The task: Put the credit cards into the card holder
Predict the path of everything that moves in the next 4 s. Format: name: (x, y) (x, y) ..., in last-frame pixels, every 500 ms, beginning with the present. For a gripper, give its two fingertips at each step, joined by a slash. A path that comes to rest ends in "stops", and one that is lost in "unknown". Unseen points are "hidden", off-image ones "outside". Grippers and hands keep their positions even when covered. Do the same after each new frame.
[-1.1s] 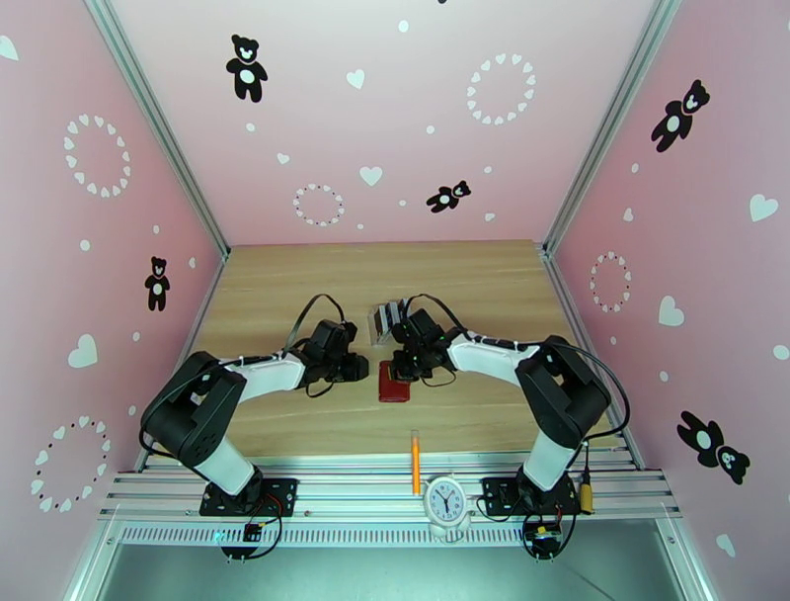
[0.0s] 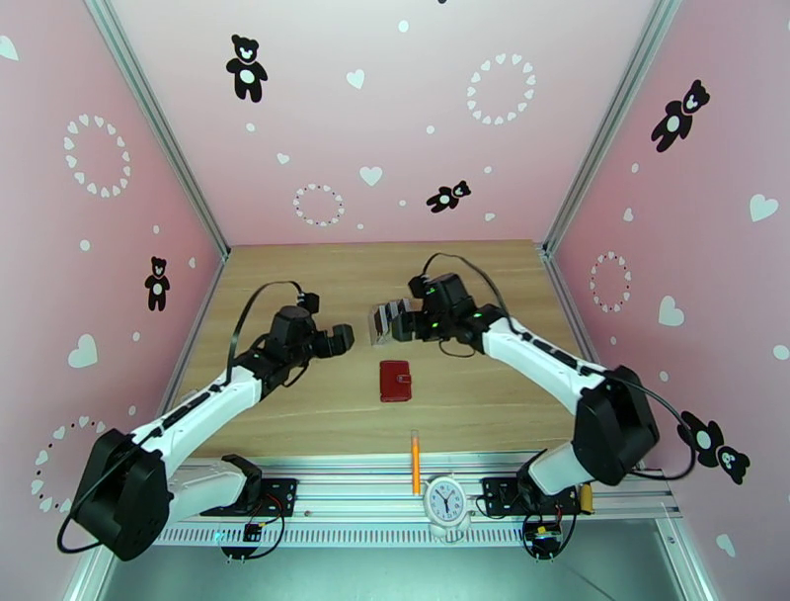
left gripper: (344, 329)/(305, 319) (329, 314)/(286, 310) (312, 299)/(265, 303) (295, 319)/(243, 325) (280, 319)/(230, 330) (291, 322)/(242, 328) stops
right gripper: (397, 326)/(430, 312) (434, 314)/(473, 305) (465, 309)/(510, 305) (470, 317)/(520, 317) (468, 322)/(517, 323) (477, 321)/(526, 324) (483, 321)/(531, 326) (481, 322)/(529, 327) (478, 324)/(526, 329)

